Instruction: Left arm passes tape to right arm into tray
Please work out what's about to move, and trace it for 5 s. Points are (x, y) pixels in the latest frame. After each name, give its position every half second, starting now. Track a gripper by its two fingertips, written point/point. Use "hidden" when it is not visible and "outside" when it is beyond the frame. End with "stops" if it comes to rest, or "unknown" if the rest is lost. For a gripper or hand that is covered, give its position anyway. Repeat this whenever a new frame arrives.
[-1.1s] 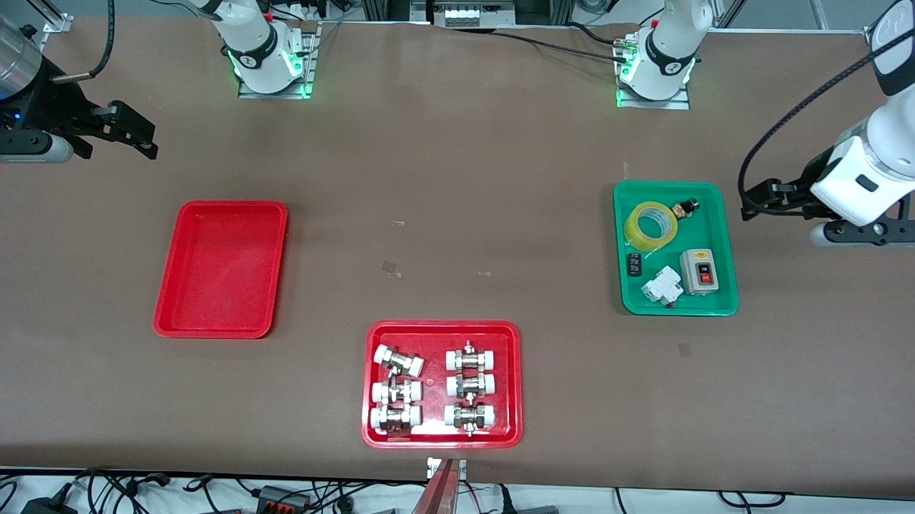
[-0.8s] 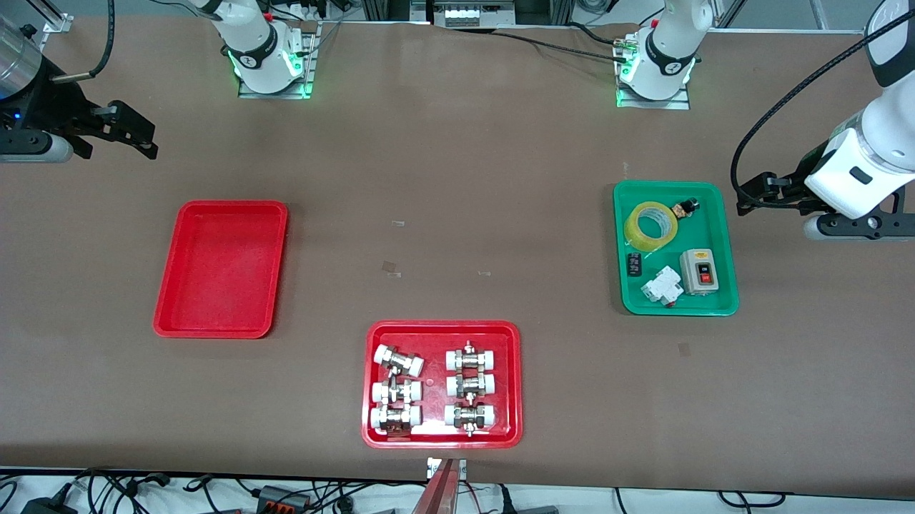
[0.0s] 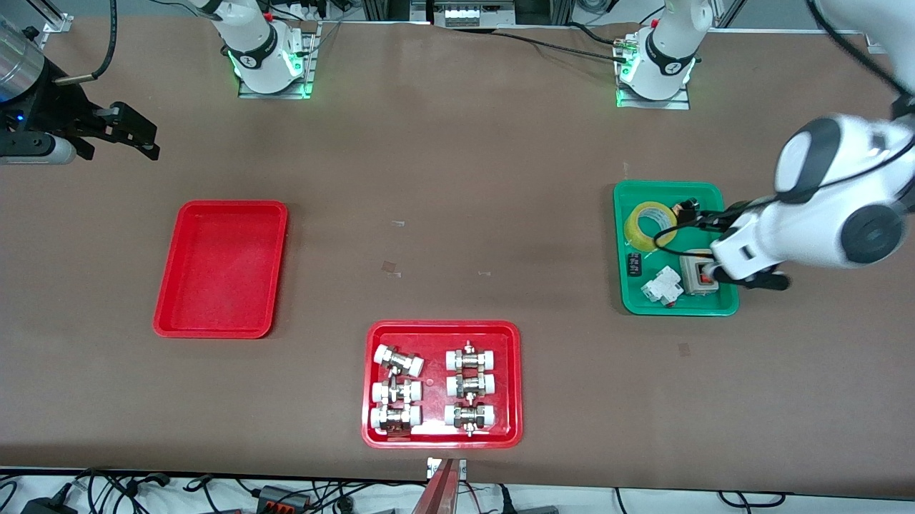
yellow tape roll: (650, 226) (650, 226) (650, 226) (650, 226) (650, 226) (648, 220) (650, 216) (572, 209) (486, 214) (414, 246) (383, 259)
robot's left gripper: (680, 219)/(725, 225) (642, 227)/(680, 234) (644, 217)/(681, 222) (649, 217)/(685, 223) (647, 219)/(679, 225) (661, 223)/(670, 225) (668, 220)/(677, 223) (599, 204)/(608, 210) (495, 218)/(505, 219) (427, 241)/(436, 240) (391, 251)/(398, 247)
robot's right gripper: (94, 154)/(154, 155) (94, 154)/(154, 154) (95, 154)/(155, 154) (95, 154)/(155, 154) (95, 154)/(155, 154) (95, 154)/(155, 154) (94, 153)/(154, 154) (94, 154)/(154, 154) (132, 168)/(185, 166) (220, 202)/(256, 194) (279, 263)/(305, 251)

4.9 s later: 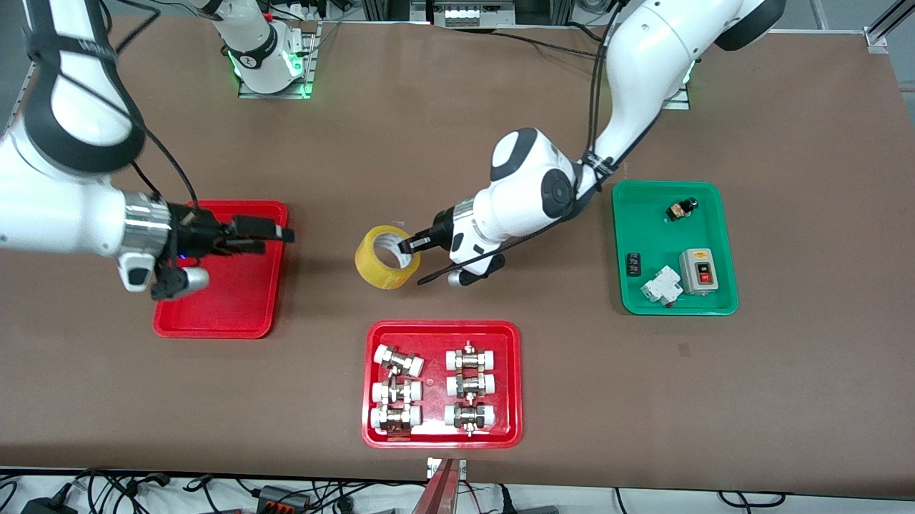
yellow tape roll: (386, 257) (375, 264) (375, 268) (375, 269) (373, 272) (338, 276) (288, 272) (233, 258) (231, 259) (227, 268) (227, 268)
robot's left gripper: (397, 248)/(405, 245) (381, 254)/(387, 249) (381, 256)/(387, 251) (382, 257)/(388, 252) (384, 269)/(396, 258) (450, 312)/(468, 285) (561, 276)/(596, 257) (658, 238)/(710, 233) (710, 228)/(763, 223) (705, 221)/(759, 221) (747, 225)/(803, 223)
robot's right gripper: (266, 249)/(293, 237) (323, 278)/(352, 264) (344, 288)/(373, 272) (353, 286)/(371, 276) (353, 287)/(371, 277) (348, 288)/(366, 279) (254, 271)/(268, 264) (210, 259)/(219, 250) (209, 265)/(220, 253) (192, 284)/(218, 259) (148, 250)/(193, 232)

